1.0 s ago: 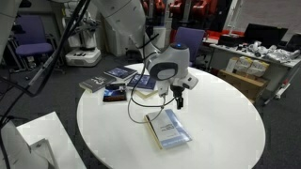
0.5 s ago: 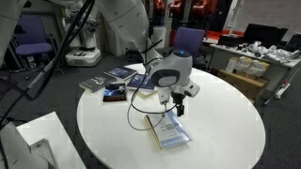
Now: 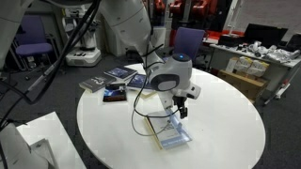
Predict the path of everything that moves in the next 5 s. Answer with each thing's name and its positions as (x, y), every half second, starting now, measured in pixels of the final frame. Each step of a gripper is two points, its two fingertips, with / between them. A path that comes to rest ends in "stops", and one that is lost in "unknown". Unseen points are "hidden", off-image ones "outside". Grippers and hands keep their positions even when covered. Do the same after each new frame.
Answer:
gripper: (182, 118)/(176, 106) (181, 120)/(175, 108) (182, 124)/(176, 111) (184, 124)/(178, 111) (183, 122)/(177, 110) (183, 124)/(176, 111) (181, 123)/(174, 110) (180, 123)/(174, 110) (183, 121)/(177, 108) (188, 121)/(181, 107) (185, 128)/(178, 114)

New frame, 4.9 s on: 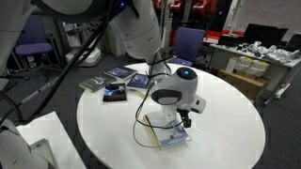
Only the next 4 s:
gripper: (185, 126)/(179, 113) (184, 129)/(178, 115) (182, 127)/(177, 113) (180, 130)/(173, 116) (180, 129)/(172, 116) (179, 127)/(171, 115) (179, 124)/(171, 111) (175, 106)/(168, 94) (150, 99)/(144, 88)

